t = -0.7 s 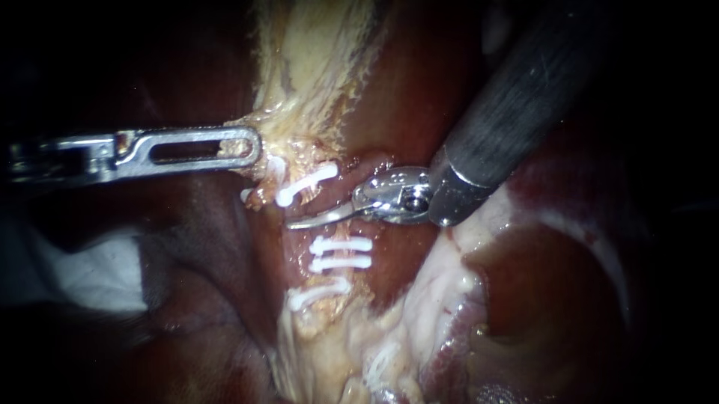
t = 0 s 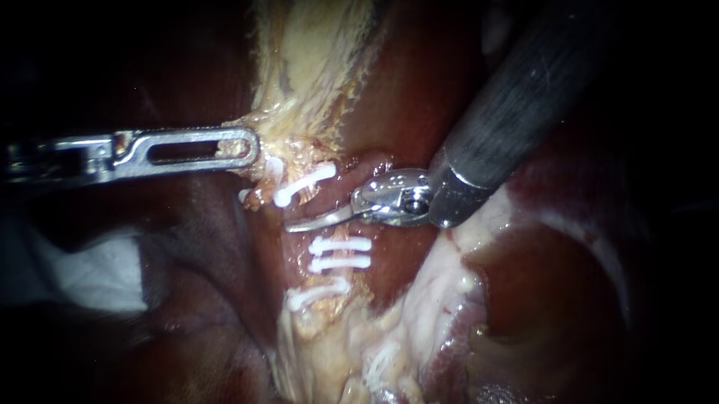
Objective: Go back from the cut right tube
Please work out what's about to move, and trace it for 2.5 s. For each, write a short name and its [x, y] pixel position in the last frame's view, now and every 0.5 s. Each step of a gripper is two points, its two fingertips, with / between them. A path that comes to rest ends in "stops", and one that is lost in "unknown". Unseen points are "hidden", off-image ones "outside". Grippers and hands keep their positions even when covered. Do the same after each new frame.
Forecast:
right gripper: [286, 228]/[284, 230] [285, 228]/[283, 230] [302, 217]/[304, 244] [330, 208]/[339, 258] [390, 211]/[406, 269] [430, 214]/[448, 276]

